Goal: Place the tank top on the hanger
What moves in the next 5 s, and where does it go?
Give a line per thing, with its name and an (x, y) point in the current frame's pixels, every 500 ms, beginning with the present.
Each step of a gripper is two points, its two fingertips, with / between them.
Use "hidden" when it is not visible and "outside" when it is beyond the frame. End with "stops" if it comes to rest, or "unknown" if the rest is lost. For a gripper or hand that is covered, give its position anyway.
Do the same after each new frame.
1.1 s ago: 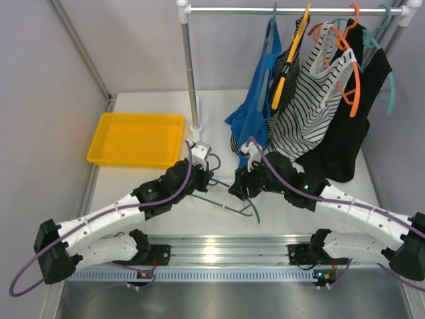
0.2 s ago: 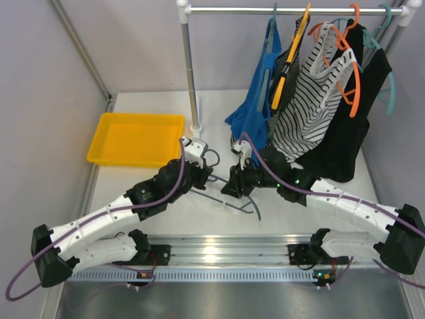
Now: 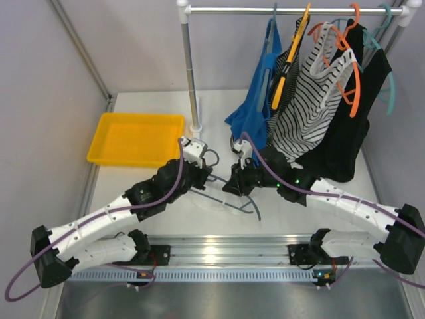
grey-blue hanger: (221, 189) (221, 185) (224, 167) (227, 139) (228, 108) (227, 79) (235, 58) (233, 53) (231, 50) (232, 50) (228, 52)
white tank top: (216, 199) (216, 196) (216, 182) (220, 164) (221, 140) (222, 111) (229, 94) (227, 89) (225, 86) stops
robot's left gripper: (211, 168)/(211, 168) (209, 162)/(213, 164) (197, 146)/(208, 150) (178, 132)/(191, 136) (174, 132)/(186, 136) (162, 133)/(174, 138) (160, 134)/(172, 140) (162, 137)/(175, 143) stops
robot's right gripper: (223, 188)/(225, 186) (224, 183)/(225, 182) (230, 168)/(231, 168) (236, 139)/(238, 138) (239, 110)/(240, 110) (232, 83)/(234, 82) (240, 59)/(241, 59) (232, 50)/(234, 50) (232, 50)/(234, 50) (233, 51)/(235, 50) (230, 54)/(232, 54)

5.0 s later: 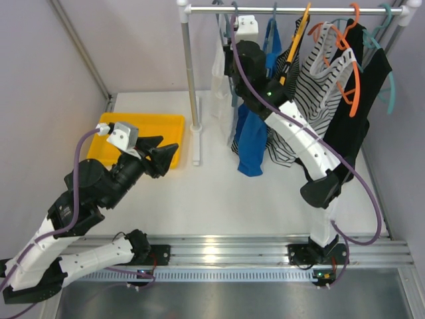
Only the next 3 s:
robot's left gripper: (164, 137)/(178, 144) (164, 137)/(178, 144) (164, 137)/(178, 144) (163, 138)/(178, 144) (161, 137)/(175, 142) (177, 146)/(192, 150) (177, 147)/(191, 150)
robot's right gripper: (230, 54)/(232, 54) (229, 54)/(233, 54) (230, 52)/(240, 51) (226, 57)/(241, 56) (240, 74)/(259, 72) (289, 143)/(309, 139) (279, 171)/(299, 169)

